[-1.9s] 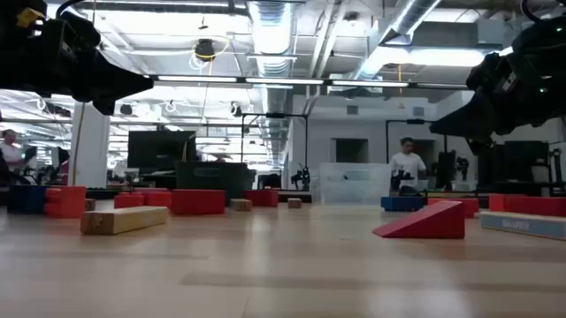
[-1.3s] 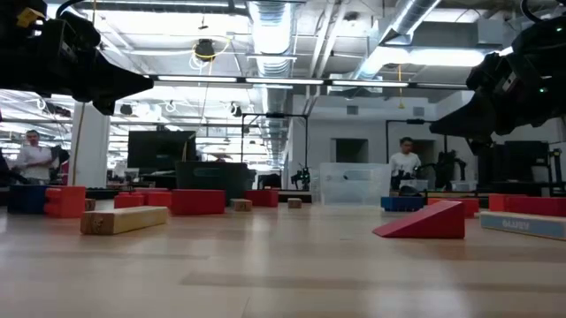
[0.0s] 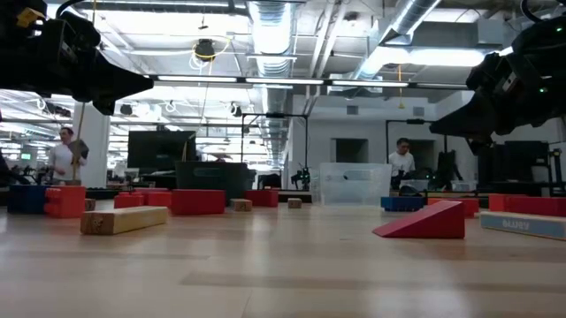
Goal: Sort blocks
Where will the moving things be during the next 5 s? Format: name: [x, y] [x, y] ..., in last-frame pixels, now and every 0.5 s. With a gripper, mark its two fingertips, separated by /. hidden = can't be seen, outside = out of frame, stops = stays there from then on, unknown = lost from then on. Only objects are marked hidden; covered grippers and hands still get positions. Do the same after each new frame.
robot's left gripper: [151, 97]/[151, 97] [151, 97]/[151, 97] [151, 97]/[151, 97] [151, 97]/[151, 97] [154, 68]/[154, 68] [155, 76]/[155, 76] [156, 77]/[156, 77] [151, 43]/[151, 43] [162, 46]/[166, 37] [156, 49]/[163, 34] [152, 44]/[158, 29]
robot's right gripper: [432, 132]/[432, 132] [432, 132]/[432, 132] [432, 132]/[432, 132] [432, 132]/[432, 132] [423, 89]/[423, 89] [423, 74]/[423, 74] [417, 38]/[417, 38] [425, 87]/[425, 93] [469, 137]/[450, 146] [474, 192]/[443, 191] [465, 201]/[436, 199]

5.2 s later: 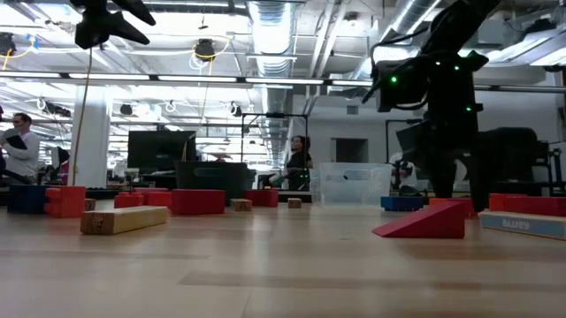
red toy brick: [454, 208] [432, 190] [336, 129] [338, 166] [345, 190] [353, 200] stops
red toy brick: [508, 204] [508, 204] [508, 204] [508, 204] [508, 204] [508, 204] [508, 204] [508, 204] [501, 204] [449, 167] [410, 166]
robot's right gripper: [480, 209]/[449, 207] [445, 193]/[441, 193] [333, 140]/[333, 140] [336, 162]/[336, 162] [350, 190]/[349, 190] [371, 130]/[371, 134] [438, 147]/[432, 152] [503, 174]/[482, 179] [521, 204]/[494, 199] [469, 175]/[468, 175] [353, 115]/[352, 115]

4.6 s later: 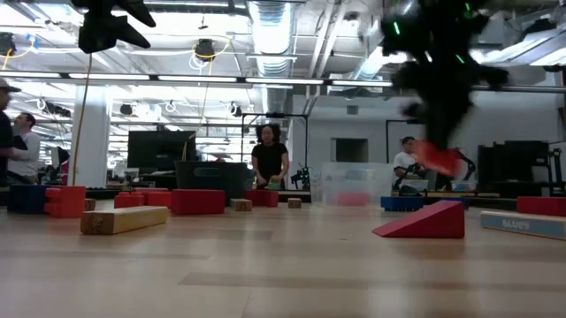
red toy brick: [437, 157] [404, 168] [370, 179] [350, 185] stops
blue toy brick: [454, 204] [454, 204] [454, 204] [454, 204] [454, 204] [454, 204] [454, 204] [456, 204] [463, 204] [437, 170] [370, 99]
robot's left gripper: [151, 47]/[156, 29] [152, 48]/[157, 30] [152, 48]/[156, 30] [150, 48]/[155, 31] [149, 47]/[153, 29] [148, 47]/[153, 28] [148, 47]/[153, 29] [148, 47]/[153, 29] [147, 46]/[151, 27] [148, 45]/[152, 26] [200, 43]/[204, 25]
robot's right gripper: [436, 150]/[434, 150] [348, 131]/[347, 132] [352, 179]/[350, 179] [369, 156]/[365, 157] [441, 157]/[432, 159] [457, 179]/[440, 177] [462, 192]/[442, 192] [468, 200]/[448, 199] [465, 200]/[458, 200] [454, 168]/[449, 169] [369, 106]/[367, 108]

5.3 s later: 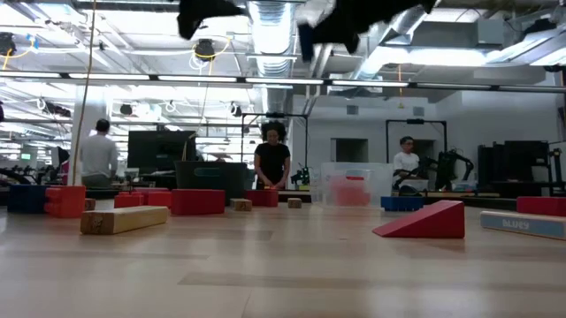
blue toy brick: [306, 42] hidden hidden hidden hidden [251, 67] hidden hidden hidden hidden hidden
robot's left gripper: [245, 10]/outside [267, 13]/outside [303, 1]/outside outside [296, 3]/outside [240, 118]/[248, 114] [220, 177]/[230, 176] [211, 186]/[223, 186] [218, 168]/[234, 167] [232, 112]/[245, 108] [248, 87]/[255, 82]
robot's right gripper: [308, 34]/[308, 40] outside outside outside outside outside/[336, 5] outside outside/[333, 0] outside/[335, 4] outside/[345, 25] [371, 27]/[378, 52]

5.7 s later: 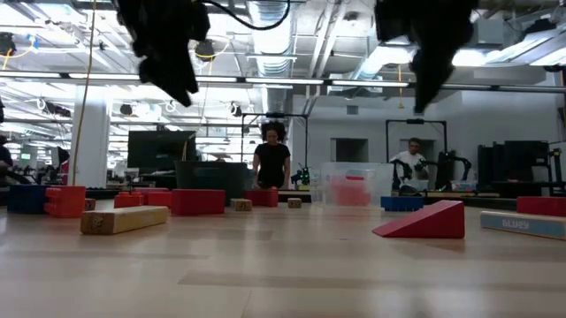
dark red rectangular block: [543, 208] [543, 208] [543, 209] [516, 188] [413, 104] [323, 25] hidden hidden hidden hidden hidden
robot's left gripper: [189, 105]/[195, 93] [169, 98]/[177, 79] [156, 103]/[165, 85] [150, 102]/[158, 83] [202, 37]/[208, 6] outside outside outside outside outside outside
robot's right gripper: [423, 96]/[420, 110] outside/[510, 142] outside/[529, 186] outside/[540, 223] [407, 105]/[402, 111] outside outside outside outside outside outside/[331, 19]

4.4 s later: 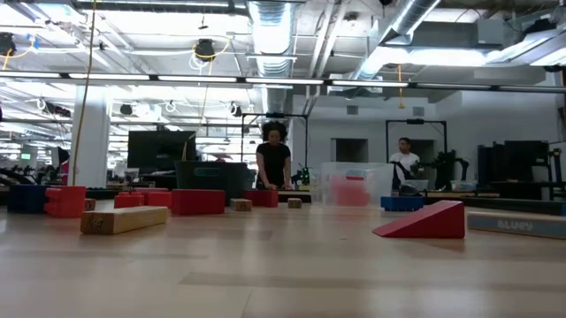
red toy brick: [65, 201] [65, 201] [65, 201] [65, 201] [65, 201] [65, 201] [65, 201] [65, 201] [141, 142] [216, 82] [292, 22]
robot's left gripper: outside outside outside outside outside [32, 106]/[35, 85] [89, 165]/[54, 159] [75, 202]/[31, 200] [89, 176]/[75, 174] [255, 66]/[257, 59] [301, 23]/[303, 14]
robot's right gripper: outside outside/[334, 16] [314, 1]/[319, 25] outside/[319, 23] outside/[319, 23] outside/[317, 17] outside/[318, 18] outside/[318, 18] [324, 10]/[328, 33] [360, 48]/[363, 64] outside/[311, 4]

